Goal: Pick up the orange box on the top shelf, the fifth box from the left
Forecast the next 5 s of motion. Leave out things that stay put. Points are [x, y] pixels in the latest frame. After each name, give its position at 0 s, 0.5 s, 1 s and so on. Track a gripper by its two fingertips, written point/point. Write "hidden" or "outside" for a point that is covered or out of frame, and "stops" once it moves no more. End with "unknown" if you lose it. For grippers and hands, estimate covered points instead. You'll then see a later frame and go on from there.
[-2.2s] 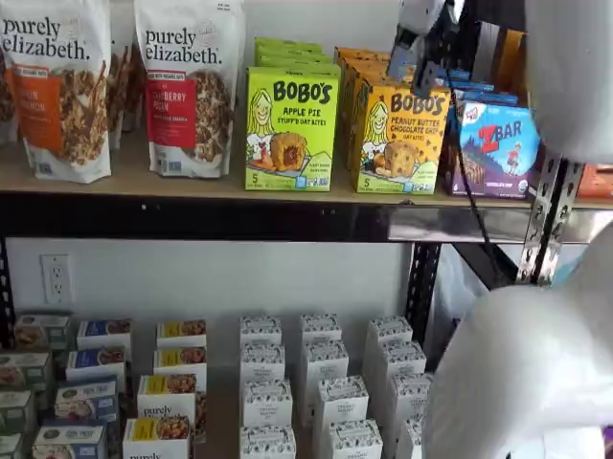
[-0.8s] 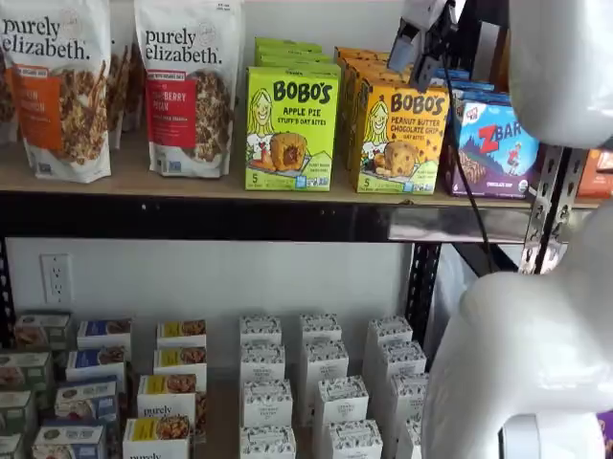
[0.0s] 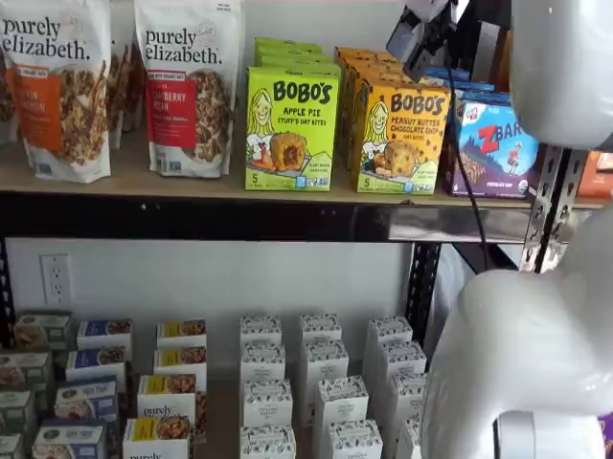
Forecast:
robot gripper: [395, 57]/[412, 78] [392, 55]/[409, 81] [389, 53]/[405, 84] [395, 55]/[411, 88] [408, 62]/[425, 93] [410, 70]/[428, 98] [408, 76]/[428, 104] [407, 82]/[428, 109] [405, 88]/[427, 114] [403, 92]/[423, 120] [400, 96]/[420, 124]

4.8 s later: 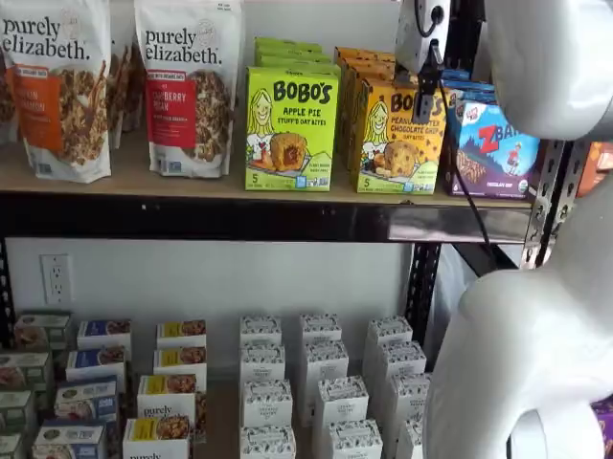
robot gripper: [400, 95]/[420, 122] [400, 98]/[420, 126] [400, 101]/[419, 130] [400, 103]/[418, 132] [401, 105]/[417, 132] [406, 112]/[415, 132] [407, 115]/[414, 132] [407, 115]/[413, 131] [408, 114]/[414, 130] stops

